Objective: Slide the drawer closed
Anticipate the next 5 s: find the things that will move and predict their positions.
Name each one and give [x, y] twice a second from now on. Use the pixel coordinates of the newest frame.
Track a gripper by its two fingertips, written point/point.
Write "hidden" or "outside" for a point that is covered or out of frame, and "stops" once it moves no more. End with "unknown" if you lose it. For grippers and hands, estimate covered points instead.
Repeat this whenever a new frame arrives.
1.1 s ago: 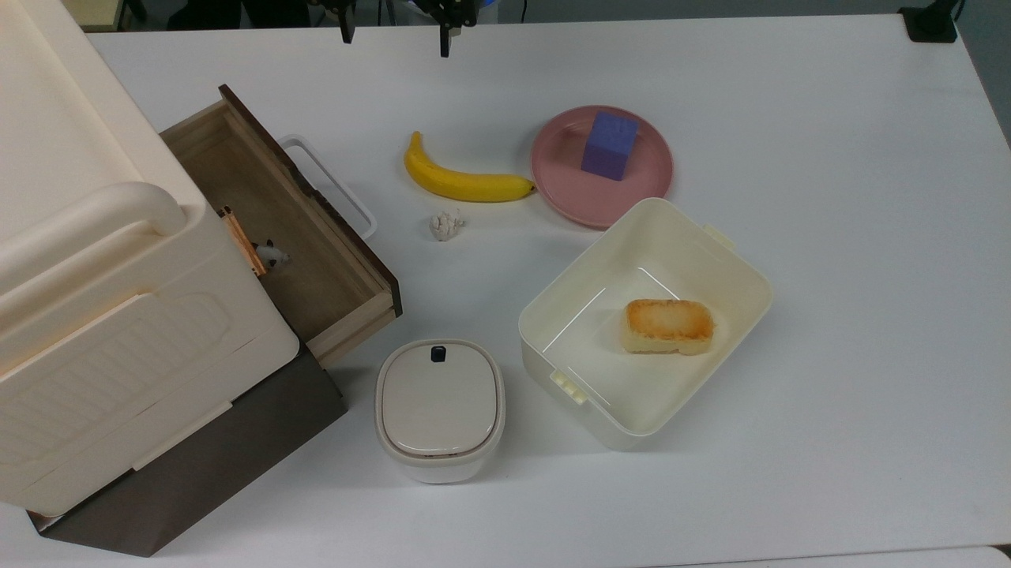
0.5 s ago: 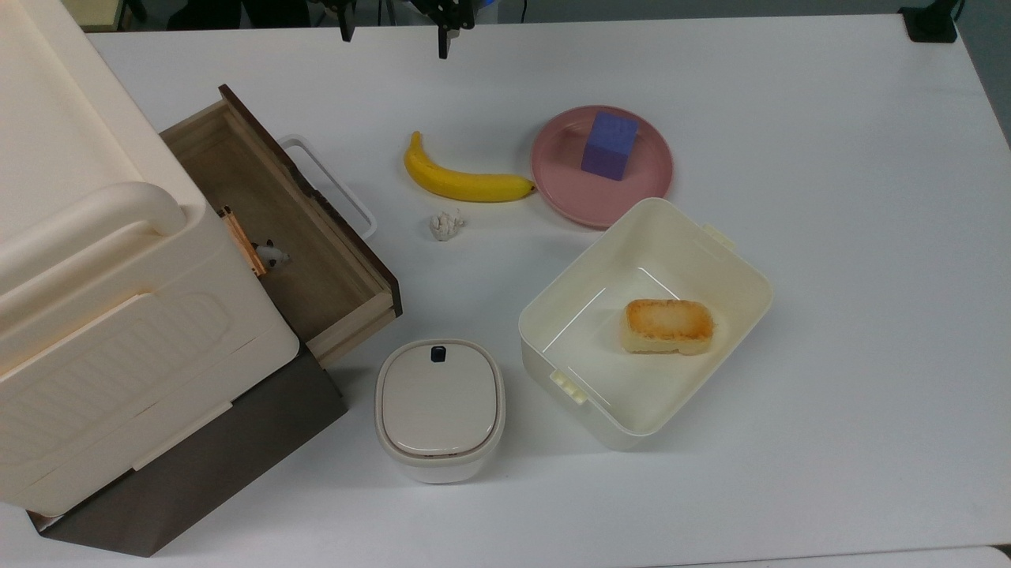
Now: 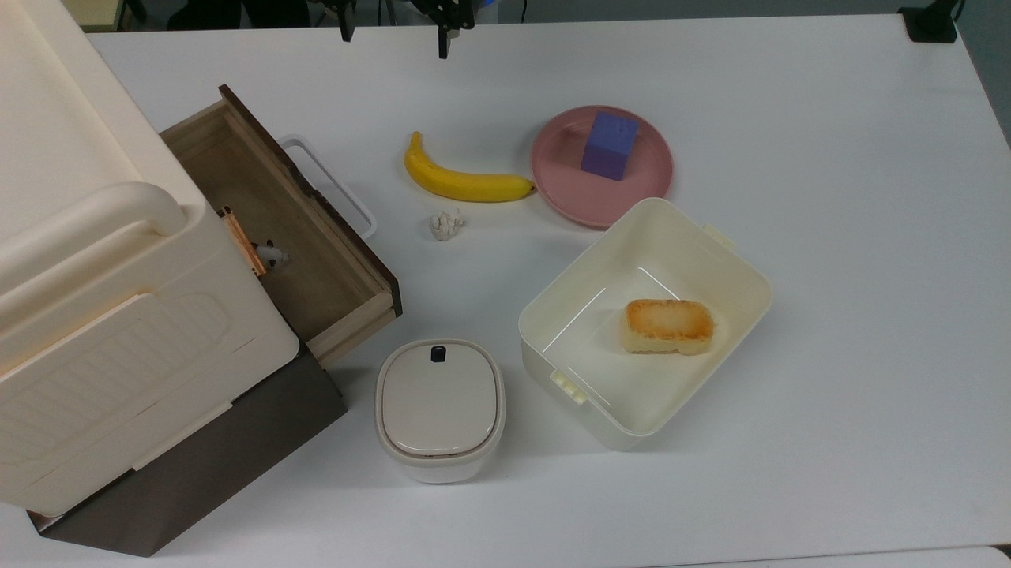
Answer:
wooden drawer with white handle: [253, 234] [253, 234] [253, 234] [253, 234] [253, 234] [253, 234] [253, 234] [253, 234] [251, 235] [209, 260] [169, 287]
gripper: [352, 35]/[441, 50] [351, 36]/[438, 49] [349, 35]/[439, 47] [352, 38]/[441, 50] [359, 43]/[447, 54] [392, 54]/[450, 61] [421, 74]/[422, 74] [408, 132]/[409, 132] [354, 185]/[355, 185] [287, 207]/[287, 207] [231, 198]/[231, 199]

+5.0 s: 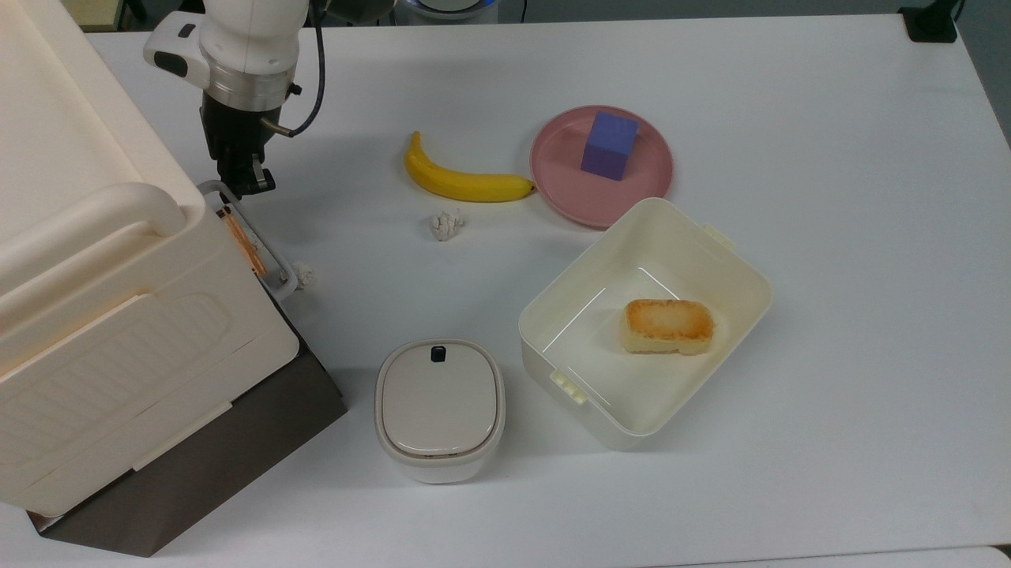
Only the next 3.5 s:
gripper: [231, 198]/[231, 199] [244, 196]/[245, 196] [336, 181]/[336, 181] [382, 94]/[383, 94] [396, 61]/[437, 67] [370, 40]/[458, 50] [371, 51]/[461, 59] [357, 53]/[446, 61]

